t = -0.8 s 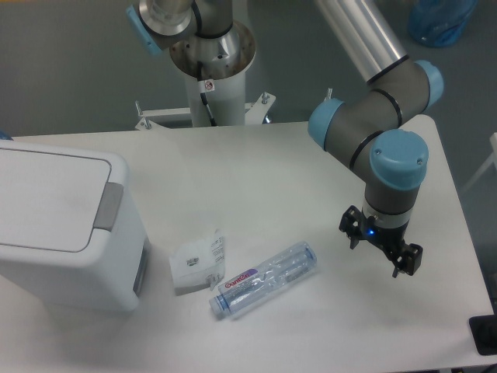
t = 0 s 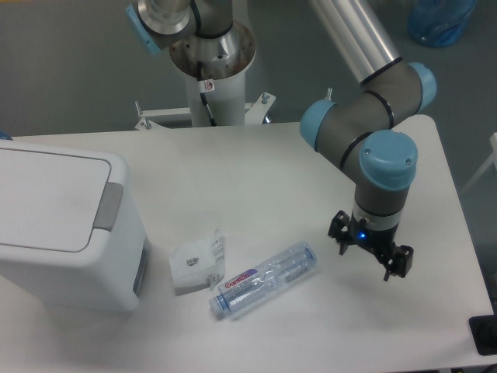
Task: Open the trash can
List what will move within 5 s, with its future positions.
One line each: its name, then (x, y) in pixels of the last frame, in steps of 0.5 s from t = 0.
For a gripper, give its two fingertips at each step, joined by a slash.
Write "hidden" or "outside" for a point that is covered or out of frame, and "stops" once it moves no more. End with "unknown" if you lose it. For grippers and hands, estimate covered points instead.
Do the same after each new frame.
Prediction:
gripper: (389, 274)/(349, 250) (345, 287)/(296, 274) (275, 287)/(221, 273) (227, 253)/(171, 230) (185, 237)/(129, 212) (171, 238)/(116, 212) (161, 239)/(108, 212) (161, 240)/(108, 213) (160, 240)/(106, 213) (222, 241)/(164, 219) (328, 283)/(272, 265)

